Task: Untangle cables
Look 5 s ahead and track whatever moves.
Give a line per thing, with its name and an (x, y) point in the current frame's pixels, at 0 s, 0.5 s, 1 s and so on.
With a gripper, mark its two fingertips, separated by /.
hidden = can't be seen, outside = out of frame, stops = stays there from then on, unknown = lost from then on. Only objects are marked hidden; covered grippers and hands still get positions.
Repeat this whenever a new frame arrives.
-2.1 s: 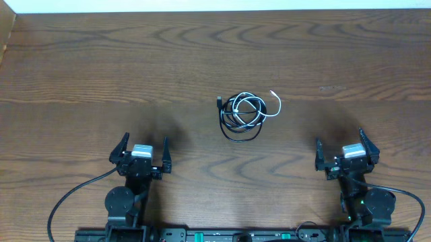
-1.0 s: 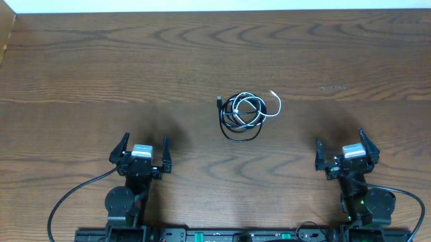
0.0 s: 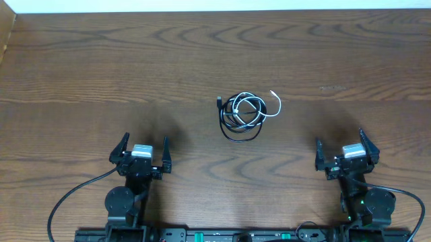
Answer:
robot's left gripper: (130, 134)/(166, 139) (130, 134)/(166, 139) (130, 134)/(166, 139) (135, 134)/(170, 139) (160, 133)/(190, 145) (169, 105)/(198, 115) (171, 104)/(199, 111) (177, 101)/(202, 107) (192, 103)/(205, 93) (216, 124)/(225, 115) (222, 131)/(232, 121)
robot's right gripper: (318, 138)/(357, 130) (318, 138)/(357, 130) (317, 138)/(356, 130) (318, 136)/(351, 133) (301, 145)/(328, 137) (305, 134)/(334, 130) (310, 109)/(341, 109) (309, 102)/(340, 102) (312, 106)/(343, 109) (314, 111)/(345, 116) (314, 114)/(344, 119)

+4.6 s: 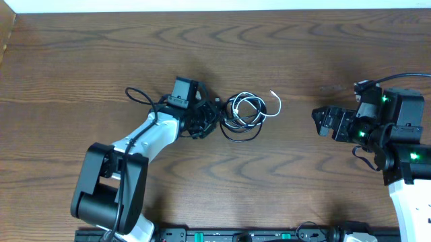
black cable: (240, 118) (240, 118) (240, 118) (242, 119) (243, 122) (237, 122) (236, 120) (232, 120) (228, 122) (226, 123) (230, 121)
white cable: (251, 109) (252, 109) (252, 109) (254, 111) (256, 121) (248, 127) (245, 129) (241, 130) (239, 132) (238, 134) (241, 131)
robot's left gripper: (216, 126)/(225, 116) (225, 132)/(234, 123) (229, 133)/(236, 128) (228, 129)/(229, 128) (233, 111)/(234, 111) (238, 82)/(239, 82) (244, 69)/(245, 69) (226, 64)/(227, 64) (228, 65)/(229, 65) (230, 63)/(231, 63) (220, 50)/(221, 50)
robot's right gripper: (314, 112)/(345, 117) (314, 115)/(344, 120) (314, 118)/(344, 123) (313, 120)/(343, 126) (313, 118)/(344, 124) (308, 116)/(336, 121) (281, 113)/(305, 113) (263, 117)/(272, 117) (252, 120)/(255, 120) (246, 123)/(250, 123) (248, 122)/(248, 122)

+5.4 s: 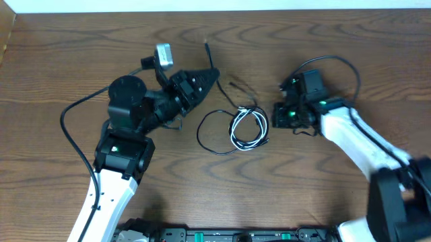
black cable: (237, 122) (241, 127) (244, 132) (248, 136) (247, 138) (246, 141) (236, 145) (230, 147) (228, 147) (223, 145) (218, 144)
white cable: (249, 128) (249, 129) (250, 130) (251, 131) (250, 130) (248, 128) (238, 128) (231, 128) (227, 128) (224, 129) (220, 130)
robot's left gripper: (217, 75)/(217, 74) (202, 102)/(214, 97) (234, 122)/(249, 123) (234, 127)/(249, 130) (249, 124)/(251, 124) (252, 89)/(253, 89) (235, 73)/(237, 74) (230, 72)/(232, 72) (230, 74)/(231, 74) (230, 74)/(231, 74) (217, 90)/(235, 92)
robot's right gripper: (275, 117)/(275, 117) (285, 105)/(286, 106) (295, 108)/(304, 110) (295, 109)/(305, 111) (294, 109)/(305, 112) (284, 105)/(295, 107) (262, 114)/(274, 115) (234, 122)/(244, 121) (213, 135)/(220, 135) (207, 134)/(210, 134) (217, 139)/(217, 139)

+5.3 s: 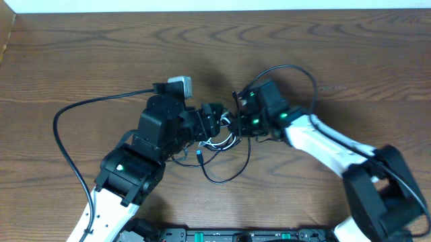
black cable: (215, 143) (215, 142) (215, 142) (215, 141) (215, 141) (215, 141) (213, 141) (210, 143) (216, 140) (237, 131) (253, 124)
white cable: (218, 131) (217, 130) (215, 129) (213, 128) (217, 130) (218, 130) (217, 130) (213, 131) (217, 124) (231, 104) (241, 87)
robot's left gripper: (195, 109)/(221, 107) (192, 123)/(220, 121) (204, 116)/(224, 122) (182, 108)/(194, 109) (212, 123)/(222, 125) (207, 131)/(217, 132) (204, 132)/(214, 133) (207, 135)/(208, 135) (206, 90)/(207, 91) (215, 68)/(217, 68) (220, 44)/(221, 45)
robot's right gripper: (231, 127)/(231, 127) (273, 110)/(273, 110) (279, 117)/(280, 117) (280, 116)/(280, 116) (279, 115)/(281, 116) (279, 117)/(282, 118) (279, 117)/(282, 118) (278, 116)/(282, 117) (269, 89)/(275, 89) (257, 86)/(267, 85) (262, 92)/(276, 92)

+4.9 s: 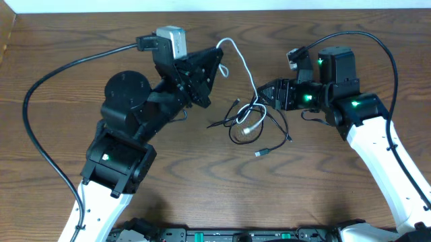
black cable: (253, 124) (251, 124) (250, 124) (245, 125) (235, 127) (222, 129) (237, 137) (257, 146) stops
white cable: (242, 88) (236, 81) (230, 74) (225, 71) (221, 67) (217, 63) (222, 71) (224, 73) (218, 62) stops
robot's left gripper: (220, 49)/(221, 49) (218, 38)/(219, 38) (203, 26)/(205, 26) (197, 22)/(199, 22) (197, 22)/(198, 22) (197, 22)/(198, 22) (197, 22)/(198, 22) (190, 4)/(191, 4) outside outside outside
robot's right gripper: (259, 91)/(273, 90) (264, 96)/(277, 96) (244, 108)/(253, 106) (222, 113)/(232, 113) (222, 107)/(230, 109) (210, 105)/(210, 105) (247, 106)/(247, 106) (248, 97)/(277, 89) (216, 101)/(228, 86) (246, 76)/(256, 63) (211, 90)/(216, 78)

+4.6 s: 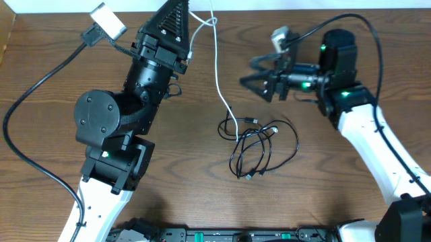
white cable: (218, 62) (219, 63) (218, 65) (242, 95) (279, 89) (294, 102) (296, 105) (297, 106) (296, 105) (292, 103) (329, 74)
robot's left gripper: outside outside (191, 1)/(192, 0) (193, 48)/(206, 41) (189, 73)/(208, 68) (188, 76)/(208, 72) (186, 80)/(209, 76) (185, 84)/(208, 80) (185, 86)/(208, 82) (182, 85)/(206, 81) (179, 84)/(203, 79)
robot's right gripper: (238, 83)/(245, 67) (210, 87)/(214, 76) (211, 76)/(211, 76) (257, 67)/(257, 67) (318, 14)/(318, 14) outside (351, 57)/(377, 64) (322, 87)/(350, 95) (315, 106)/(331, 111) (319, 102)/(319, 102) (375, 28)/(375, 28)

